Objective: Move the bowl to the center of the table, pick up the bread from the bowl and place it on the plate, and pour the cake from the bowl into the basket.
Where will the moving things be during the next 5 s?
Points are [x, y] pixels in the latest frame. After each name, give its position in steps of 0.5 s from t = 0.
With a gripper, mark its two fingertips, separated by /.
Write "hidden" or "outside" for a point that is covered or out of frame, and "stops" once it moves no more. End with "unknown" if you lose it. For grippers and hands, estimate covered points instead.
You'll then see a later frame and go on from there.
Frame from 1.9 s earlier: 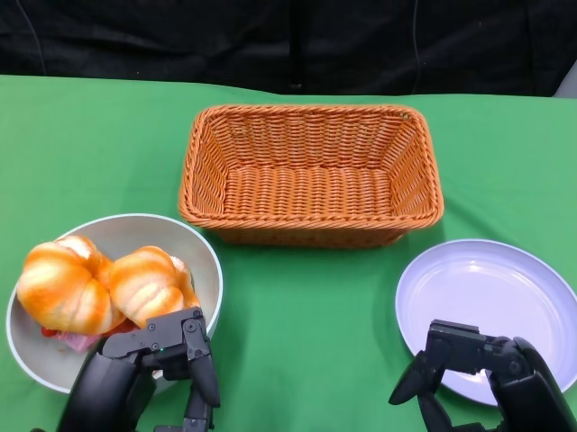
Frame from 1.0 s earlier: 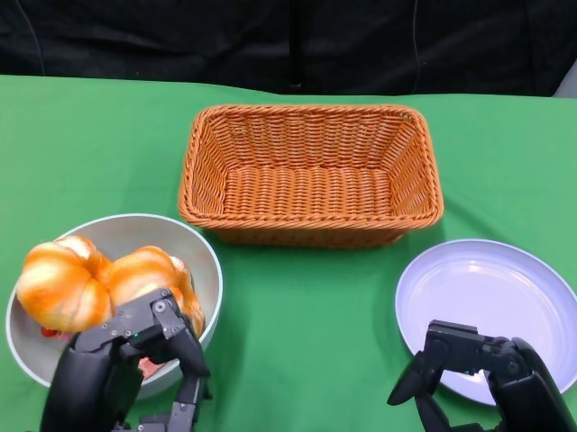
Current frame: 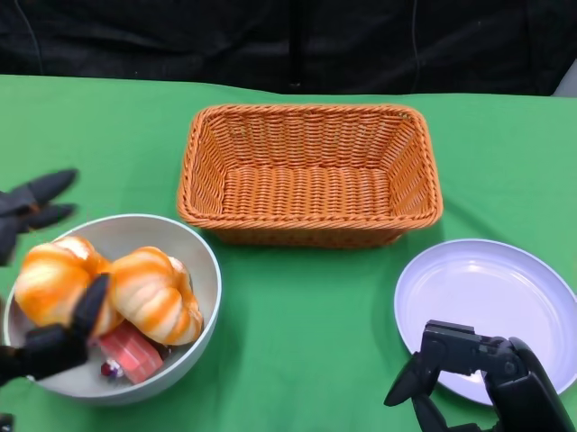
pale grey-green bowl: [114, 309] [114, 309] [114, 309] [122, 309] [144, 310] [166, 311] [197, 312] [242, 315] [287, 317] [300, 319] [304, 320]
golden croissant bread: [156, 295] [156, 295] [156, 295] [164, 295] [183, 294] [203, 293] [231, 293] [272, 295] [313, 297] [324, 297] [327, 296]
golden croissant bread: [69, 287] [69, 287] [69, 287] [78, 288] [98, 292] [119, 295] [149, 298] [191, 301] [234, 304] [247, 308] [251, 311]
salmon-pink striped cake: [129, 353] [129, 353] [129, 353] [138, 353] [160, 354] [182, 354] [211, 356] [253, 358] [295, 361] [307, 362] [311, 363]
purple-pink cake with cherry: [72, 329] [72, 329] [72, 329] [79, 330] [98, 332] [116, 334] [144, 337] [186, 340] [229, 343] [243, 345] [248, 346]
chocolate striped cake: [151, 333] [151, 333] [151, 333] [160, 332] [181, 330] [202, 329] [231, 328] [271, 328] [311, 328] [321, 327] [324, 326]
left gripper: [105, 275]/[76, 173] [62, 268]/[28, 205] [30, 260]/[0, 236] [29, 259]/[12, 254] [48, 264]/[40, 260] [66, 269]/[69, 266] [96, 276]/[104, 273] [141, 284]/[148, 282] [187, 292]/[191, 291] [189, 294]/[188, 289] [182, 293]/[175, 281]
right gripper: [416, 389]/[385, 404] [414, 387]/[384, 402] [413, 386]/[384, 401] [413, 387]/[383, 402] [413, 389]/[382, 404] [412, 390]/[380, 405] [402, 385]/[372, 385] [378, 368]/[351, 332] [354, 351]/[331, 279] [336, 344]/[313, 261] [320, 340]/[297, 254]

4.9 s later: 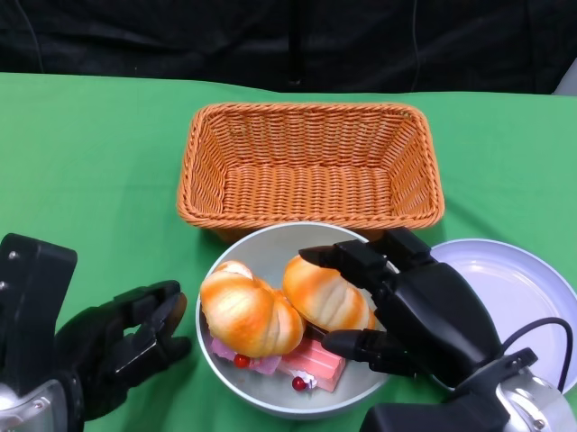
golden croissant bread: [327, 296] [323, 296] [325, 297] [321, 286] [318, 267] [370, 273] [415, 275] [455, 274] [482, 281] [500, 293] [512, 307]
left gripper: [183, 295]/[177, 285] [176, 284]/[168, 263] [175, 280]/[165, 253] stops
right gripper: [323, 341]/[299, 253] [311, 337]/[287, 259] [307, 334]/[288, 285] [306, 323]/[291, 292] [307, 305]/[293, 276] [367, 309]/[350, 279] [415, 309]/[397, 278] [455, 306]/[438, 273] [479, 312]/[458, 270] [491, 323]/[465, 266] [493, 333]/[463, 259]

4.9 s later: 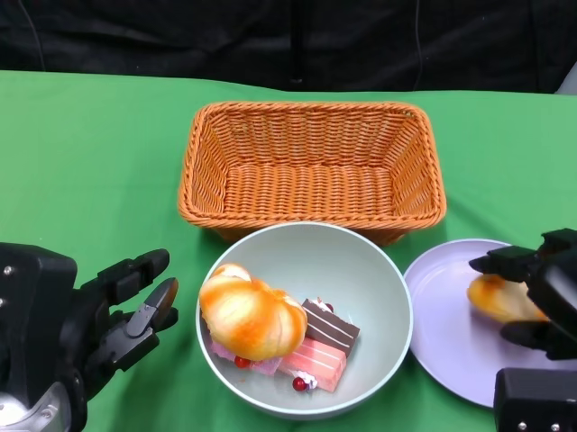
golden croissant bread: [514, 303] [506, 321] [498, 339] [495, 346] stops
golden croissant bread: [251, 313] [251, 313] [251, 313] [251, 313] [251, 313] [251, 313] [246, 312] [251, 305] [259, 296] [266, 285] [326, 277]
left gripper: [175, 279]/[167, 254] [181, 284]/[172, 254] [187, 289]/[178, 254] [192, 293]/[184, 258] [196, 296]/[189, 266] [178, 285]/[170, 256] [164, 261]/[153, 220] [162, 257]/[150, 213] [163, 257]/[151, 213] [164, 261]/[153, 218] [168, 260]/[159, 218]
right gripper: [501, 331]/[470, 263] [462, 339]/[438, 245] [423, 346]/[406, 228] [368, 353]/[348, 228] [303, 358]/[273, 241] [270, 370]/[241, 261] [253, 380]/[226, 272] [252, 368]/[230, 291] [254, 349]/[239, 311] [270, 343]/[252, 304] [333, 336]/[316, 295]

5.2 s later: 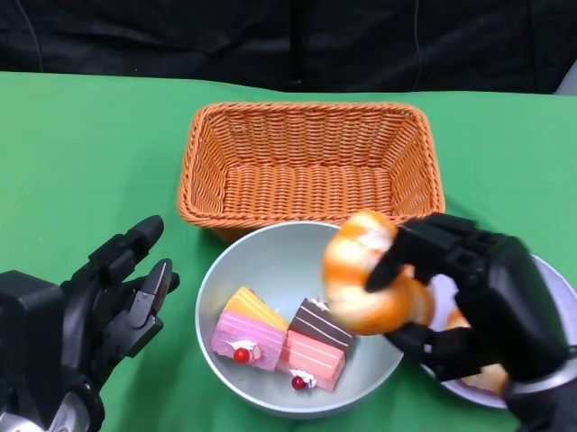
golden croissant bread: [376, 274] [449, 255] [492, 267] [488, 280] [448, 270] [433, 266] stops
left gripper: [170, 260]/[160, 218] [167, 260]/[159, 217] [167, 262]/[159, 219] [166, 264]/[160, 220] [165, 263]/[156, 219] [177, 273]/[168, 213] [178, 319]/[194, 235] [200, 360]/[216, 279] [244, 384]/[234, 325] [273, 400]/[255, 357] [264, 404]/[253, 361]
right gripper: [384, 330]/[367, 288] [451, 309]/[435, 264] [488, 312]/[471, 271] [486, 315]/[462, 247] [477, 321]/[458, 229] [475, 329]/[464, 222] [471, 343]/[467, 236] [465, 350]/[464, 246] [462, 350]/[461, 247] stops

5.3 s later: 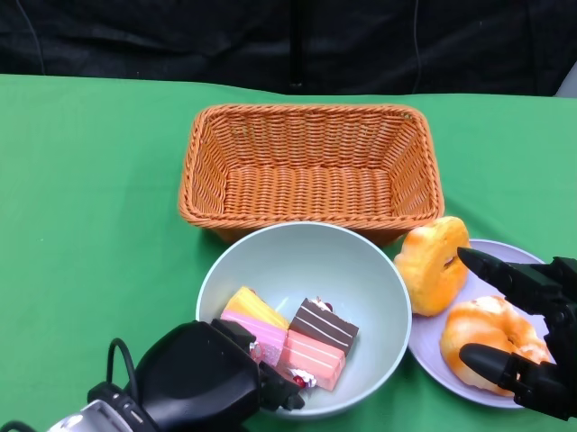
pale grey-green bowl: [304, 320] [311, 318] [293, 307] [290, 310] [306, 299] [315, 267] [316, 235] [321, 205] [335, 170] [350, 136] [350, 119]
salmon-pink striped cake: [311, 363] [317, 361] [305, 352] [302, 358] [312, 345] [318, 312] [319, 282] [318, 266] hidden hidden hidden
purple-pink cake with cherry: [248, 341] [260, 328] [244, 319] [237, 320] [247, 308] [255, 283] [260, 261] [262, 249] hidden hidden hidden
chocolate striped cake: [324, 326] [336, 329] [328, 320] [329, 326] [342, 315] [348, 282] [348, 251] [347, 234] hidden hidden hidden
yellow striped cake: [256, 312] [271, 305] [260, 299] [255, 302] [264, 291] [272, 266] [277, 243] [279, 231] hidden hidden hidden
left gripper: [259, 407]/[252, 364] [252, 404]/[250, 357] [234, 406]/[219, 348] [219, 413]/[202, 349] [224, 396]/[206, 329] [233, 363]/[213, 296] [239, 334]/[219, 268] [256, 302]/[236, 239] [290, 258]/[268, 201] [325, 214]/[301, 164] [335, 180]/[309, 140]
right gripper: [460, 352]/[457, 251] [460, 354]/[456, 255] [461, 351]/[459, 252] [463, 348]/[462, 250] [465, 348]/[466, 252] [466, 349]/[467, 254] [464, 350]/[465, 256] [462, 353]/[462, 259] [460, 357]/[460, 264] [459, 361]/[457, 269] [458, 364]/[456, 272]

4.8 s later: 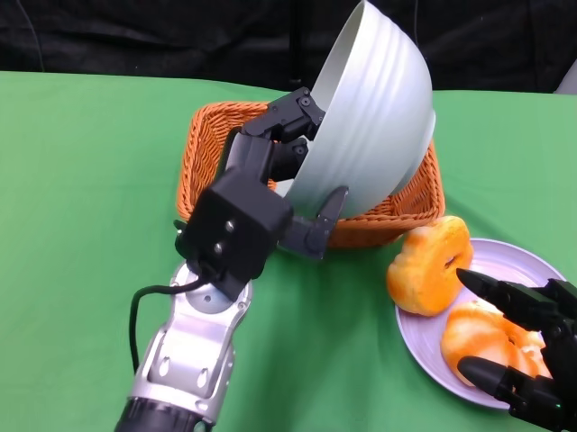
pale grey-green bowl: [359, 115] [337, 124] [318, 132] [307, 140] [298, 136] [275, 137] [269, 135] [274, 126] [275, 103] [279, 73] [287, 70]
salmon-pink striped cake: hidden hidden [254, 180] [247, 182] hidden hidden hidden hidden hidden [257, 207] [257, 207]
left gripper: [345, 188]/[320, 141] [321, 168]/[294, 138] [297, 151]/[269, 136] [277, 150]/[254, 138] [265, 144]/[242, 135] [244, 139]/[220, 135] [231, 136]/[209, 135] [229, 132]/[209, 130] [220, 115]/[203, 111] [219, 85]/[199, 79] [229, 83]/[206, 75]
right gripper: [458, 364]/[456, 272] [457, 365]/[455, 273] [456, 366]/[454, 275] [455, 366]/[454, 275] [455, 368]/[453, 277] [454, 368]/[453, 278] [454, 368]/[452, 278] [454, 369]/[452, 280] stops

